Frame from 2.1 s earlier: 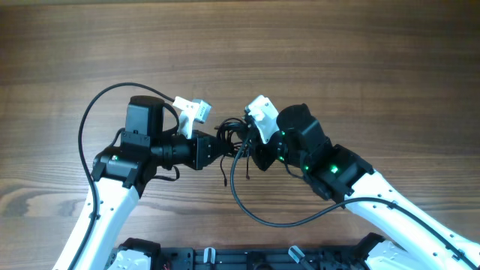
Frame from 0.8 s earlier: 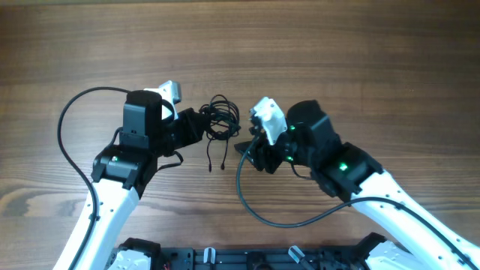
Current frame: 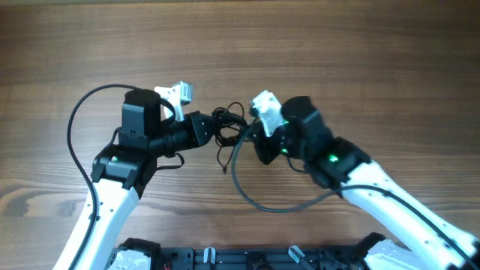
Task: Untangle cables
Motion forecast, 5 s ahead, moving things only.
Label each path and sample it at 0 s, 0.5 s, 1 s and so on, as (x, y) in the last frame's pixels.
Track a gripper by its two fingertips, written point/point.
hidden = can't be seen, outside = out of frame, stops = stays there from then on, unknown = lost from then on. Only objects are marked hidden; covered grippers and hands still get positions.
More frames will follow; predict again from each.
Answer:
tangled black cable bundle: (229, 129) (231, 133) (220, 119) (226, 126) (229, 126) (232, 124) (233, 131) (239, 153) (237, 151) (222, 138) (236, 134)
robot's left gripper: (219, 122)/(220, 122) (218, 128)/(219, 128) (205, 115)/(205, 115) (209, 120)/(209, 120) (223, 122)/(223, 122) (218, 119)/(218, 119) (223, 122)/(223, 122) (217, 128)/(232, 131) (234, 150)/(235, 150) (209, 135)/(210, 135) (228, 132)/(228, 132)
robot's right gripper: (243, 131)/(244, 130) (251, 137)/(279, 119) (255, 141)/(279, 126) (242, 126)/(265, 118) (251, 114)/(277, 114) (249, 139)/(263, 125) (248, 130)/(248, 130) (253, 153)/(254, 152) (256, 154)/(256, 154) (283, 129)/(293, 128) (260, 142)/(277, 132)

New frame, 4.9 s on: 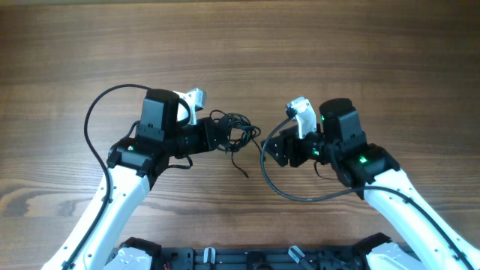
tangled black cable bundle: (235, 133) (240, 135) (239, 128) (233, 119) (223, 118) (230, 125) (237, 121) (246, 124) (249, 128) (249, 131) (239, 132)
robot's left gripper: (226, 131)/(227, 131) (233, 136)/(234, 135) (235, 128)/(236, 128) (229, 119)/(230, 119) (219, 118)/(220, 118) (223, 125)/(223, 125) (233, 130)/(234, 130) (240, 130)/(241, 130) (240, 128)/(241, 127) (242, 130)/(244, 132) (232, 127)/(232, 127)
robot's right gripper: (262, 144)/(280, 134) (257, 137)/(276, 129) (257, 138)/(266, 135) (228, 175)/(249, 158) (257, 124)/(289, 115) (244, 117)/(275, 111) (244, 101)/(275, 97) (277, 101)/(304, 105) (293, 103)/(317, 103) (284, 113)/(289, 111) (287, 118)/(295, 121)

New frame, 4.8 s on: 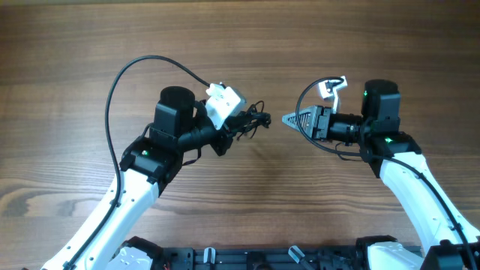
tangled black cable bundle: (250, 121) (223, 150) (223, 150) (223, 150) (223, 150) (223, 150) (221, 151) (217, 153) (209, 139) stops
robot's left gripper: (248, 116)/(248, 117) (225, 135)/(232, 138) (218, 172)/(228, 160) (212, 197)/(224, 166) (197, 184)/(203, 148) (193, 185)/(193, 150) (197, 185)/(195, 150) (192, 170)/(192, 169) (181, 131)/(181, 131) (195, 123)/(206, 122) (167, 127)/(185, 120)
robot's right gripper: (283, 119)/(288, 121) (289, 116)/(298, 121) (289, 121)/(301, 128) (289, 125)/(302, 132) (289, 127)/(303, 134) (289, 135)/(304, 141) stops

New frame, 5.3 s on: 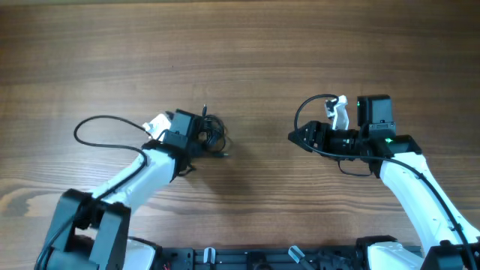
robot's left gripper: (172, 155)/(189, 142) (174, 139)/(192, 118) (167, 134)/(193, 114) (162, 165)/(182, 137) (164, 143)/(180, 114) (184, 119)/(196, 92) (190, 114)/(203, 88) (182, 118)/(197, 91) (189, 111)/(198, 84) (181, 114)/(198, 90) (186, 102)/(200, 79)

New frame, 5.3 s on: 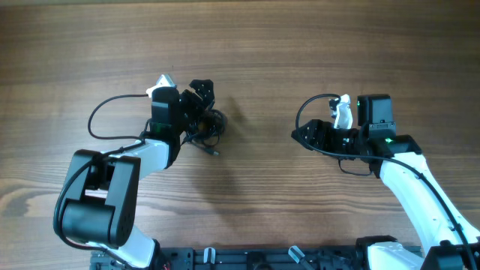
tangled black cable bundle: (206, 127) (208, 127) (211, 126) (213, 125) (223, 130) (223, 130) (223, 130) (223, 130) (223, 130) (221, 132) (218, 139)
robot's left gripper: (194, 102)/(211, 83) (180, 108)/(197, 92) (176, 145)/(199, 134) (196, 135)/(210, 132) (227, 142)/(231, 134) (202, 169)/(213, 153) (198, 153)/(205, 138) (199, 144)/(207, 130) (206, 143)/(213, 134) (204, 149)/(213, 141) (203, 166)/(203, 165)

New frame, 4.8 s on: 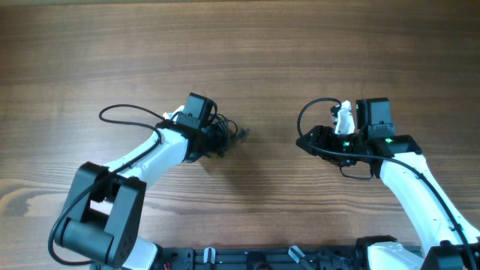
tangled black cable bundle: (219, 135) (217, 144) (199, 131) (202, 139) (231, 137) (268, 135) (257, 138) (245, 141) (237, 144) (234, 147) (230, 150)
robot's left gripper: (206, 148)/(206, 148) (207, 158)/(207, 158) (200, 151)/(200, 150) (205, 157)/(205, 157) (206, 158)/(206, 157) (204, 158)/(204, 158) (210, 173)/(226, 139) (229, 171)/(233, 147) (219, 158)/(222, 128) (217, 150)/(223, 135) (213, 160)/(219, 144)
robot's right gripper: (298, 142)/(313, 149) (273, 159)/(293, 147) (226, 170)/(239, 145) (217, 149)/(224, 140) (224, 147)/(225, 147) (270, 137)/(271, 137) (241, 143)/(242, 143) (240, 141)/(241, 141) (241, 148)/(241, 148) (237, 154)/(237, 154) (236, 153)/(236, 153)

